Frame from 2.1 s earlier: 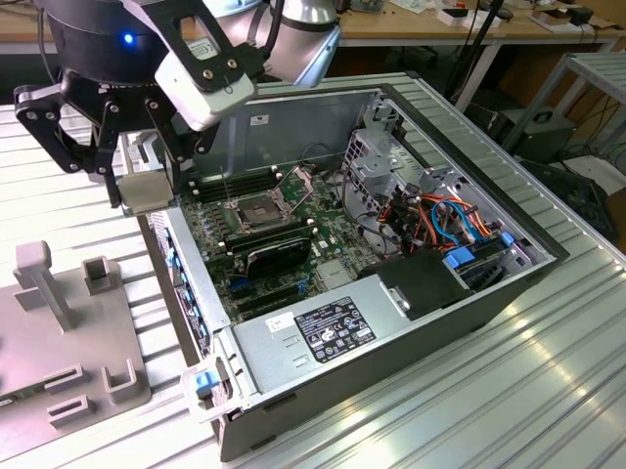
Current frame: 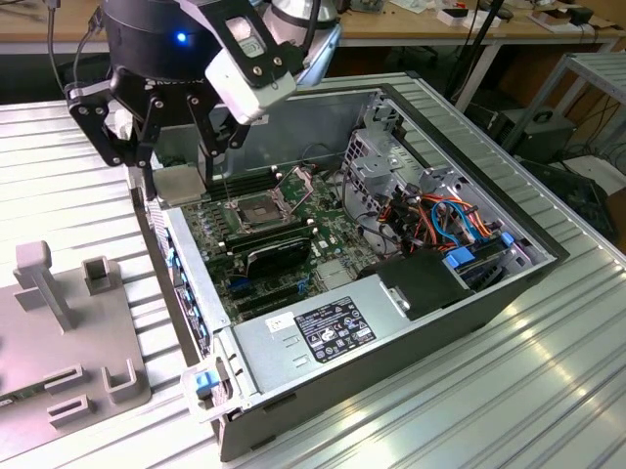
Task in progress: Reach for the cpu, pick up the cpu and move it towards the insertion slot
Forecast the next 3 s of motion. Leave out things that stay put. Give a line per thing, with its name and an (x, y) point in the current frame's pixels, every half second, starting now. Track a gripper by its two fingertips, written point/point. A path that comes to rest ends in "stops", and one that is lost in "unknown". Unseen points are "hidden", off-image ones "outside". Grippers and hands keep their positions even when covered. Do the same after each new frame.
square silver CPU chip: (179, 185) (194, 183) (208, 180) (224, 178) (240, 175) (252, 172) (259, 171)
gripper: (205, 190)/(157, 199) (221, 187)/(175, 195) (236, 184)/(191, 192) (246, 182)/(203, 190) (260, 179)/(218, 187) (270, 177)/(229, 185) (289, 174)/(250, 182)

